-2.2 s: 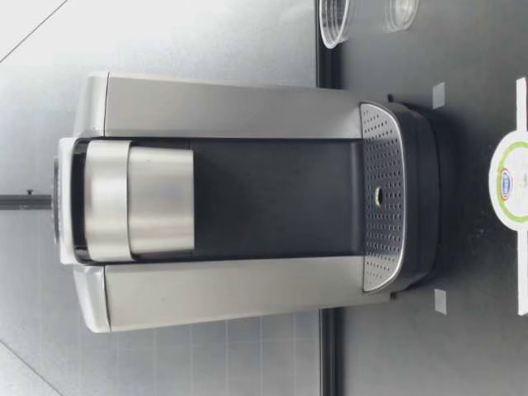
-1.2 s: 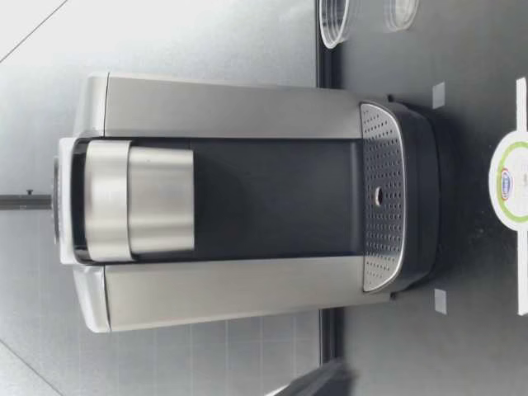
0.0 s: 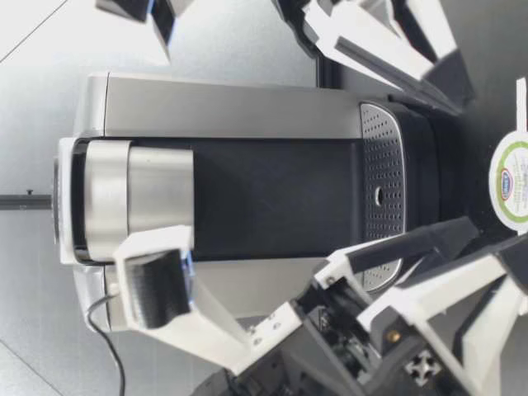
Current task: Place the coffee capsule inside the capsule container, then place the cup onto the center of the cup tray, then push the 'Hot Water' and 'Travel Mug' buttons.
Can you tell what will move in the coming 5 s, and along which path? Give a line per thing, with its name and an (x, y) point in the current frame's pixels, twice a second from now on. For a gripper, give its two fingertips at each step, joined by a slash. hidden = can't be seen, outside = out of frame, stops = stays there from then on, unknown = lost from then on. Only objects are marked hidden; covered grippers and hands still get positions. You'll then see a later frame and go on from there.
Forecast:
white coffee capsule: (520, 181) (520, 178) (520, 177) (519, 177) (517, 176) (512, 193) (488, 214) (464, 234) (459, 238) (455, 234) (446, 227)
silver coffee machine lid: (94, 200) (94, 200) (94, 200) (94, 200) (94, 200) (94, 200) (94, 200) (94, 200) (88, 200) (57, 200) (31, 200)
left gripper: (473, 224)/(526, 237) (493, 197)/(526, 211) (507, 185)/(526, 203) (508, 179)/(526, 196) (505, 172)/(526, 188) (497, 181)/(526, 194) (462, 201)/(500, 215) (426, 221)/(472, 235) (419, 224)/(466, 239) (415, 220)/(462, 234) (405, 215)/(450, 227)
right gripper: (456, 112)/(469, 103) (477, 120)/(490, 111) (497, 134)/(511, 125) (475, 137)/(492, 128) (443, 136)/(461, 128) (320, 124)/(338, 120) (224, 144)/(237, 142) (127, 163)/(136, 164) (68, 171)/(76, 172) (12, 162)/(13, 164) (5, 160)/(12, 160)

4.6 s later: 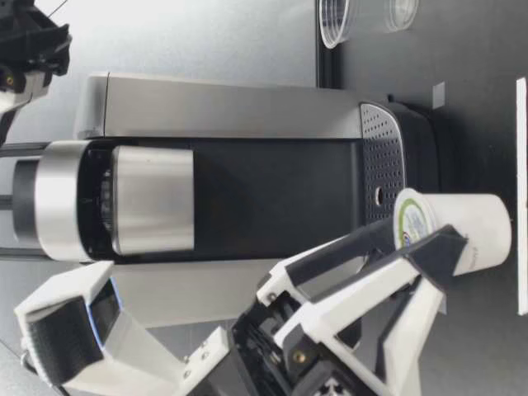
white coffee capsule: (454, 233) (444, 226) (229, 217) (78, 211) (41, 203) (61, 196) (87, 196) (89, 200) (89, 200) (89, 200) hidden
silver coffee machine lid: (50, 200) (26, 200) (26, 200) (26, 200) (26, 200) (26, 200) (26, 200) (26, 200) (26, 200) (26, 200) (50, 200)
left gripper: (414, 219)/(460, 233) (403, 214)/(448, 225) (180, 212)/(216, 225) (53, 210)/(78, 216) (24, 199)/(53, 205) (46, 190)/(80, 197) (37, 189)/(89, 193) (27, 194)/(81, 196) (50, 246)/(74, 256) (78, 262)/(102, 273) (84, 263)/(109, 275)
right gripper: (0, 160)/(0, 162) (7, 160)/(15, 160) (7, 135)/(15, 139) (12, 72)/(20, 75) (13, 40)/(20, 43) (12, 35)/(20, 38) (12, 36)/(20, 39) (0, 45)/(7, 48) (23, 111)/(31, 115) (23, 158)/(33, 159) (7, 160)/(9, 161)

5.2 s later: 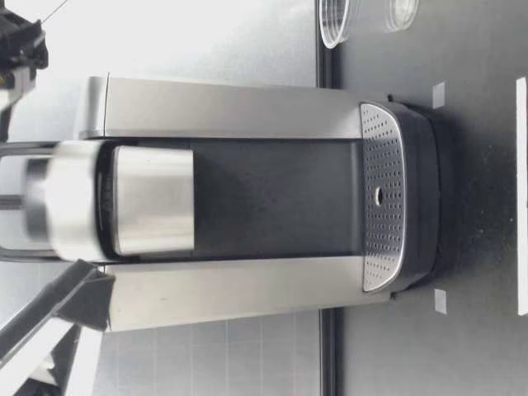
silver coffee machine lid: (59, 200) (73, 200) (92, 200) stops
clear plastic cup: (365, 8) (365, 8) (365, 8) (365, 8) (365, 8) (365, 8) (365, 8) (362, 8) (345, 44) (320, 105) (323, 171)
left gripper: (86, 263)/(111, 276) (101, 262)/(124, 275) (107, 262)/(132, 276) (133, 259)/(156, 277) (171, 267)/(191, 288) (211, 271)/(232, 292) (225, 270)/(249, 290) (226, 270)/(249, 290) (224, 270)/(247, 290) (221, 270)/(243, 290) (223, 273)/(245, 294)
right gripper: (0, 160)/(0, 162) (8, 164)/(17, 166) (35, 161)/(43, 163) outside outside outside outside outside outside (279, 64)/(287, 61) (290, 125)/(297, 120)

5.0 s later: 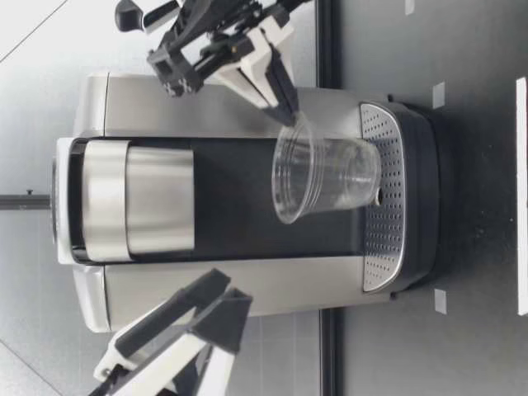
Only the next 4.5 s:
clear plastic cup: (323, 171) (329, 191) (336, 196) (339, 200) stops
left gripper: (223, 273)/(245, 294) (225, 274)/(248, 295) (229, 276)/(252, 298) (229, 276)/(252, 298) (239, 285)/(257, 304) (218, 291)/(228, 308) (154, 305)/(162, 314) (125, 312)/(132, 316) stops
right gripper: (290, 125)/(297, 120) (295, 147)/(302, 142) (301, 153)/(309, 147) (283, 162)/(300, 143) (232, 87)/(248, 77) (199, 53)/(210, 48) (125, 44)/(135, 41) (83, 38)/(94, 36) (76, 36)/(88, 34) (74, 35)/(86, 34)

